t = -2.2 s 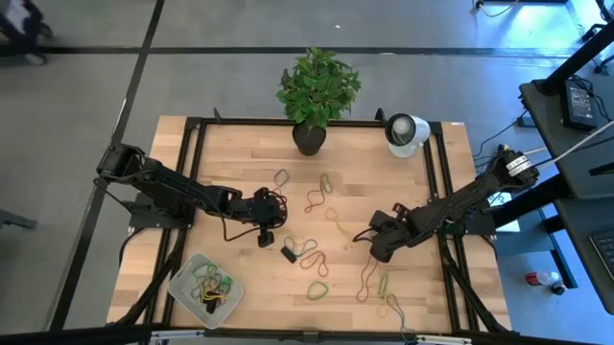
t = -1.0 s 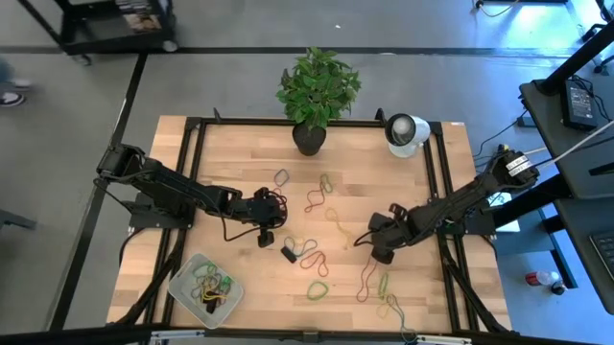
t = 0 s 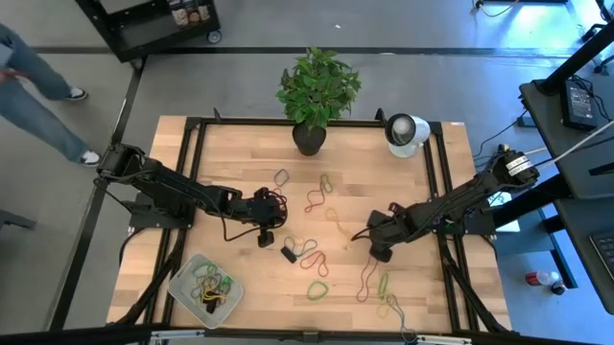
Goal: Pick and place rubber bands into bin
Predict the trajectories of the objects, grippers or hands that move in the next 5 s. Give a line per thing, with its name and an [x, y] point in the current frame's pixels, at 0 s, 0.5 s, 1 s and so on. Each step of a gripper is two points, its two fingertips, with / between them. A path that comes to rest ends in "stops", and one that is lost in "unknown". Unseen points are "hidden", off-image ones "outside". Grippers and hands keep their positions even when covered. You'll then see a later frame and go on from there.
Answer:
gray rubber band: hidden hidden hidden hidden hidden [351, 227] [343, 229] [330, 231] [323, 230] stops
robot's left gripper: [284, 221]/[284, 222] [284, 221]/[284, 222] [284, 221]/[284, 222] [284, 221]/[284, 222] [284, 221]/[284, 221] [288, 216]/[288, 217] [294, 195]/[298, 206] [308, 206]/[309, 218] [318, 219]/[319, 230] [319, 227]/[319, 227] [318, 224]/[318, 224]
robot's right gripper: [376, 236]/[378, 232] [380, 235]/[380, 234] [377, 237]/[377, 237] [378, 219]/[378, 219] [385, 207]/[386, 207] [363, 220]/[363, 220] [347, 219]/[347, 219] [329, 226]/[329, 226] [321, 231]/[321, 231] [320, 226]/[320, 224] [322, 229]/[322, 221]

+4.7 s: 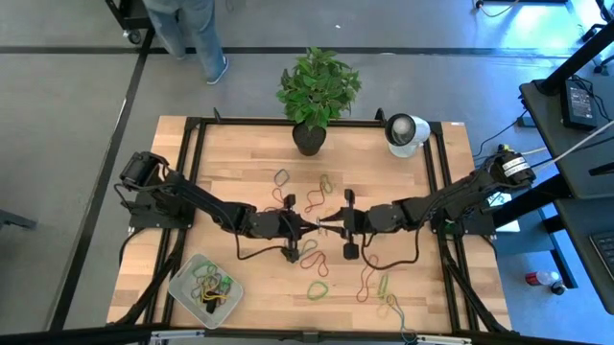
gray rubber band: [320, 228] [320, 228] [313, 233] [279, 260] [244, 286] hidden hidden hidden hidden [200, 287] [200, 287]
robot's left gripper: [319, 227]/[319, 227] [316, 221]/[316, 222] [310, 221]/[310, 221] [283, 233]/[283, 234] [223, 277]/[223, 277] [188, 285]/[188, 285] [202, 288]/[203, 289] [201, 281]/[208, 287] [238, 250]/[242, 258] [276, 242]/[276, 243] [291, 228]/[291, 228]
robot's right gripper: [320, 227]/[320, 222] [324, 231]/[324, 220] [333, 233]/[334, 221] [337, 226]/[339, 213] [342, 225]/[343, 213] [341, 225]/[343, 213] [341, 225]/[343, 213] [341, 225]/[343, 213] [341, 225]/[343, 213] [339, 225]/[342, 213] [351, 225]/[354, 215]

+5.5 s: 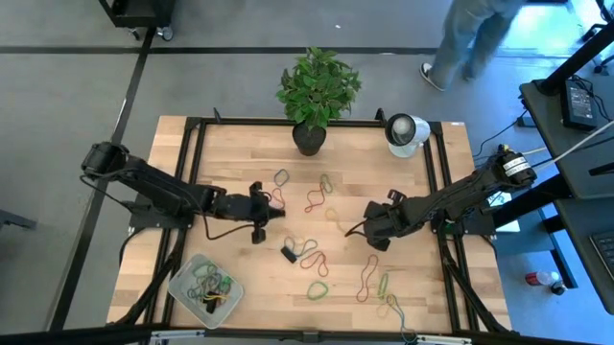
robot's left gripper: [283, 215]/[283, 215] [281, 218]/[281, 218] [289, 205]/[290, 208] [293, 196]/[296, 212] [316, 205]/[318, 223] [326, 209]/[328, 226] [323, 217]/[324, 223] [323, 224]/[323, 224] [307, 223]/[307, 223] [258, 250]/[258, 250] [216, 279]/[216, 279]
robot's right gripper: [377, 221]/[379, 216] [374, 226]/[376, 220] [368, 219]/[368, 219] [329, 221]/[329, 220] [321, 217]/[321, 217] [322, 218]/[322, 218] [321, 218]/[321, 218] [324, 222]/[324, 217] [345, 220]/[346, 212] [358, 215]/[360, 209] [358, 214]/[360, 208]

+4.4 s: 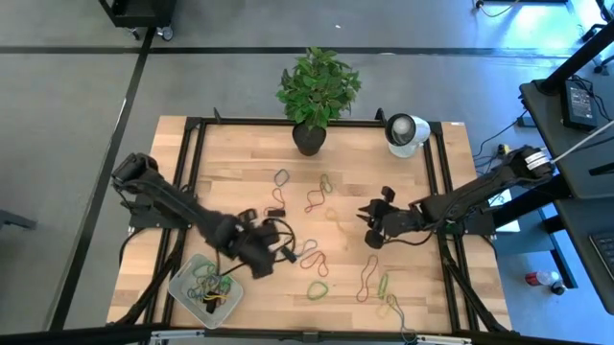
robot's left gripper: [269, 244]/[269, 244] [219, 276]/[220, 276] [212, 287]/[217, 290] [203, 280]/[211, 285] [228, 239]/[230, 241] [268, 209]/[269, 211] [280, 208]/[283, 217] [275, 215]/[275, 216] [253, 227]/[253, 227] [214, 266]/[214, 266] [202, 277]/[203, 277]

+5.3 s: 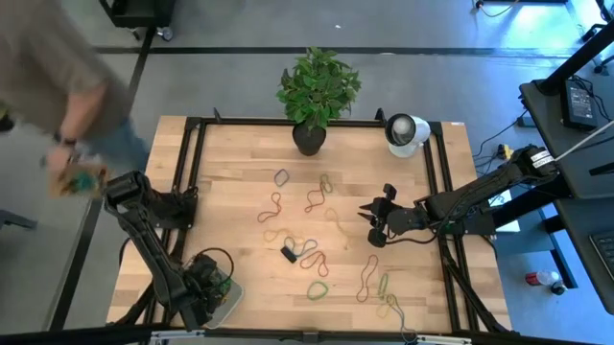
red rubber band: [316, 197] [316, 197] [316, 197] [316, 197] [316, 197] hidden hidden hidden [339, 213] [346, 227] [315, 233]
robot's left gripper: [198, 280]/[203, 285] [198, 265]/[206, 270] [257, 240]/[257, 240] [299, 228]/[299, 228] [290, 213]/[290, 213] [287, 213]/[287, 213] [287, 215]/[287, 215] [285, 221]/[285, 221] [287, 209]/[289, 215] [294, 207]/[296, 219] [304, 214]/[306, 228]
robot's right gripper: [358, 214]/[360, 208] [358, 214]/[360, 208] [357, 214]/[359, 209] [349, 211]/[351, 206] [322, 205]/[325, 198] [313, 209]/[315, 199] [316, 205]/[316, 205] [330, 203]/[330, 203] [350, 211]/[350, 211] [345, 214]/[345, 214] [309, 231]/[309, 231]

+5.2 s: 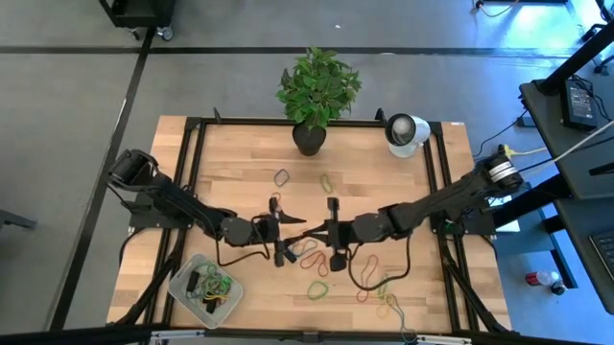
red rubber band: [302, 236] [300, 235] [297, 237] [299, 232] hidden hidden hidden hidden [215, 291] stops
robot's left gripper: [307, 222]/[308, 235] [309, 227]/[309, 235] [306, 226]/[306, 227] [290, 222]/[290, 222] [241, 246]/[241, 246] [197, 277]/[197, 277] [201, 286]/[202, 287] [189, 281]/[196, 287] [228, 230]/[234, 236] [253, 164]/[261, 168] [273, 164]/[280, 169]
robot's right gripper: [304, 234]/[304, 234] [301, 232]/[301, 232] [305, 229]/[305, 225] [337, 223]/[338, 218] [357, 204]/[357, 204] [367, 200]/[368, 200] stops

